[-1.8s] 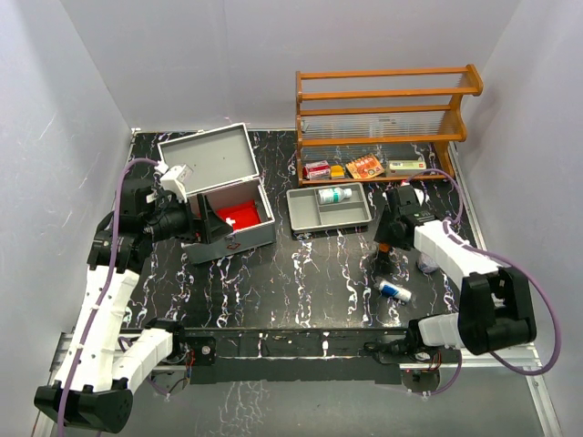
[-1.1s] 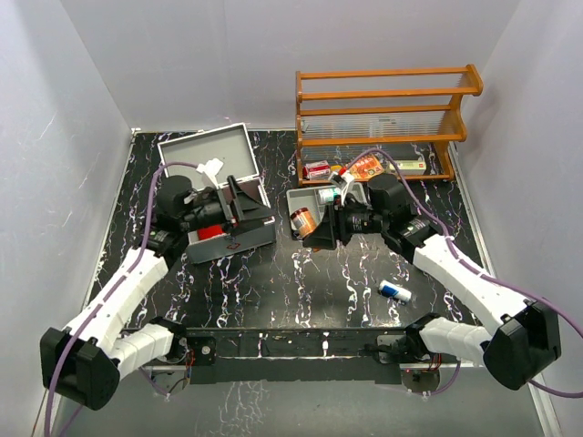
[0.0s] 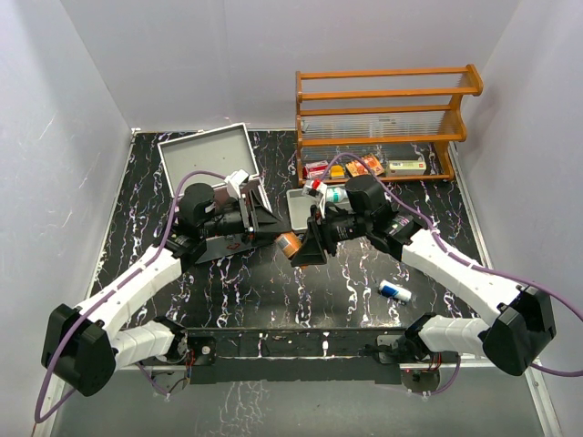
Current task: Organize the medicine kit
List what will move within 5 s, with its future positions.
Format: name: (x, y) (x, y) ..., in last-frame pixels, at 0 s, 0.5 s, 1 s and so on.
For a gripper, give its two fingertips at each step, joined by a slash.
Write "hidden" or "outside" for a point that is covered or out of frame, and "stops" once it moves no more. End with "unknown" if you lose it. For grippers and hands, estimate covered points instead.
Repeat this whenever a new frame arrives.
brown bottle with orange cap: (292, 249) (295, 231) (292, 219) (320, 211) (345, 220) (343, 218) stops
robot's left gripper: (287, 235)/(290, 230) (284, 218)/(287, 212) (283, 209)/(284, 200) (262, 221)/(273, 202) (219, 231)/(242, 218) (225, 236)/(248, 225) (223, 237)/(247, 226) (221, 236)/(245, 226) (221, 234)/(245, 225) (213, 236)/(240, 228) (209, 237)/(236, 230)
robot's right gripper: (292, 260)/(294, 253) (288, 249)/(297, 244) (290, 213)/(293, 217) (300, 208)/(304, 213) (340, 221)/(348, 227) (336, 212)/(343, 218) (335, 205)/(350, 215) (336, 202)/(354, 207) (338, 206)/(348, 209) (351, 215)/(368, 222) (381, 265)/(401, 286)

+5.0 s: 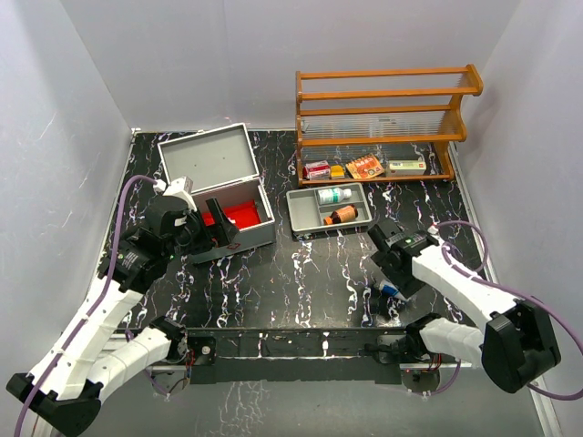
white and blue roll: (395, 291) (395, 291) hidden (383, 280) (382, 279) (360, 255) (327, 227) (317, 221) (307, 215) stops
robot's left gripper: (209, 237)/(236, 230) (209, 237)/(237, 230) (209, 237)/(237, 230) (210, 237)/(237, 230) (210, 237)/(238, 230) (207, 234)/(235, 227) (207, 222)/(236, 214) (206, 223)/(235, 215) (207, 222)/(238, 214) (176, 216)/(208, 203) (163, 231)/(192, 216)
robot's right gripper: (383, 266)/(401, 288) (389, 272)/(399, 291) (386, 277)/(392, 287) (378, 265)/(393, 280) (383, 269)/(394, 280) (363, 257)/(368, 260) (311, 211)/(316, 211) (300, 208)/(305, 207) (303, 208)/(313, 206) (317, 206)/(322, 206) (319, 214)/(319, 214)

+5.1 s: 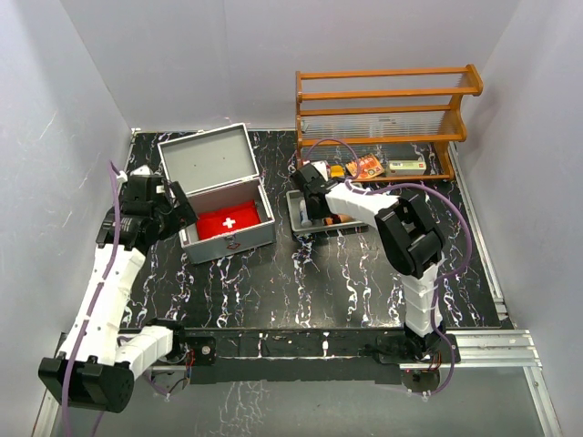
brown bottle with orange cap: (341, 216) (347, 223) (356, 237) (364, 248) (367, 246) (373, 235) (347, 227) (307, 228) (288, 238) (280, 244) hidden
white and blue roll: (304, 213) (311, 220) (321, 233) (328, 242) (333, 238) (336, 225) (306, 222) (265, 227) (244, 241) (237, 248) (236, 245)
grey divided tray: (329, 208) (336, 214) (345, 228) (352, 237) (356, 233) (361, 221) (330, 217) (288, 221) (266, 229) (260, 235) (259, 233)
grey metal case with hinged lid: (219, 195) (219, 195) (219, 196) (225, 200) (251, 215) stops
red first aid pouch: (228, 222) (228, 222) (229, 222) (237, 228) (260, 245) (260, 245) (260, 245) (261, 245) (265, 245) (265, 245) hidden
robot's left gripper: (162, 232)/(191, 217) (173, 235)/(194, 225) (188, 240)/(196, 237) (202, 252)/(207, 250) (218, 266)/(224, 264) (206, 249)/(229, 241) (199, 233)/(205, 230) (210, 238)/(210, 238) (209, 244)/(213, 242) (184, 239)/(190, 236) (183, 242)/(190, 238)
robot's right gripper: (319, 214)/(319, 214) (325, 218)/(325, 218) (336, 234)/(336, 234) (343, 244)/(343, 244) (348, 239)/(348, 239) (352, 226)/(352, 226) (325, 221)/(325, 221) (279, 225)/(279, 225) (261, 235)/(261, 235) (255, 242)/(255, 242) (254, 241)/(254, 241)

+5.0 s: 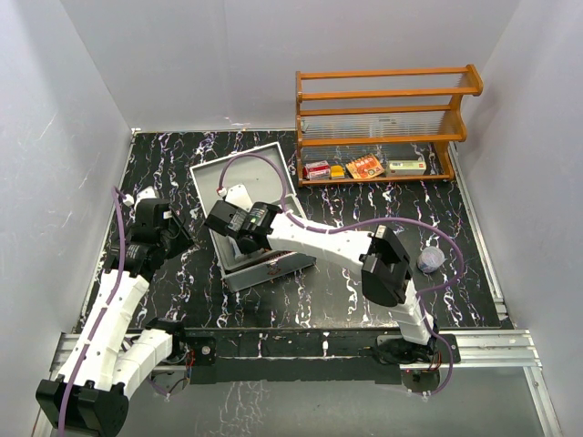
brown bottle with orange cap: hidden (277, 248) (278, 247) (279, 246) (279, 246) (278, 247) hidden hidden hidden (288, 238) (288, 238)
robot's left gripper: (183, 242)/(190, 238) (184, 242)/(191, 238) (184, 242)/(191, 238) (184, 243)/(192, 239) (184, 243)/(192, 239) (184, 244)/(193, 238) (185, 244)/(195, 238) (185, 244)/(195, 238) (184, 233)/(197, 225) (176, 209)/(205, 195) (182, 186)/(202, 173)
robot's right gripper: (254, 241)/(254, 241) (255, 244)/(255, 244) (254, 244)/(254, 244) (255, 244)/(255, 244) (256, 246)/(256, 246) (256, 245)/(256, 245) (258, 244)/(258, 244) (257, 242)/(257, 242) (253, 235)/(263, 232) (280, 223)/(295, 223) (302, 232)/(317, 234)

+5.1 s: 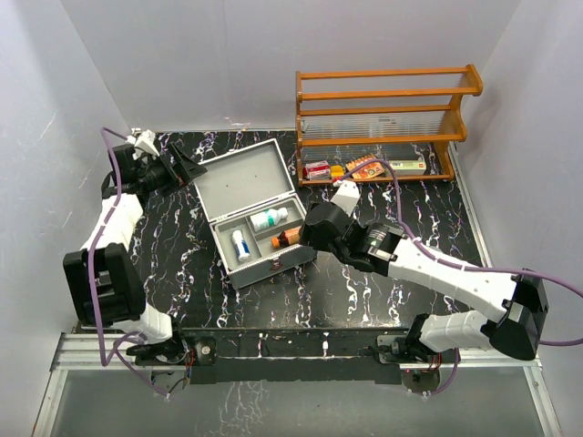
grey metal case with hinged lid: (253, 214) (256, 215) (259, 218) (262, 228) (263, 238) (263, 234) (262, 227) stops
robot's left gripper: (189, 181)/(206, 170) (206, 174)/(215, 169) (200, 173)/(214, 179) (202, 194)/(218, 195) (193, 208)/(214, 200) (208, 218)/(223, 206) (213, 236)/(222, 228) (191, 225)/(212, 212) (209, 207)/(223, 199) (222, 220)/(232, 215) (219, 225)/(231, 220)
robot's right gripper: (302, 231)/(317, 233) (305, 230)/(320, 233) (306, 230)/(321, 233) (307, 228)/(322, 231) (304, 234)/(320, 238) (297, 232)/(308, 237) (300, 213)/(306, 215) (307, 216)/(320, 215) (293, 248)/(308, 241) (282, 246)/(295, 240) (288, 246)/(297, 242)

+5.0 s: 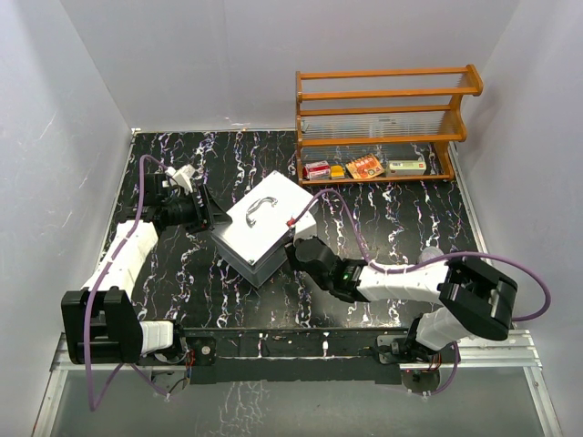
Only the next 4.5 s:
robot's right gripper: (289, 246)/(297, 242) (302, 241)/(309, 239) (309, 236)/(315, 234) (310, 236)/(317, 233) (311, 231)/(316, 229) (305, 230)/(311, 228) (305, 221)/(311, 219) (312, 216)/(320, 216) (317, 232)/(318, 233) (303, 227)/(303, 227)

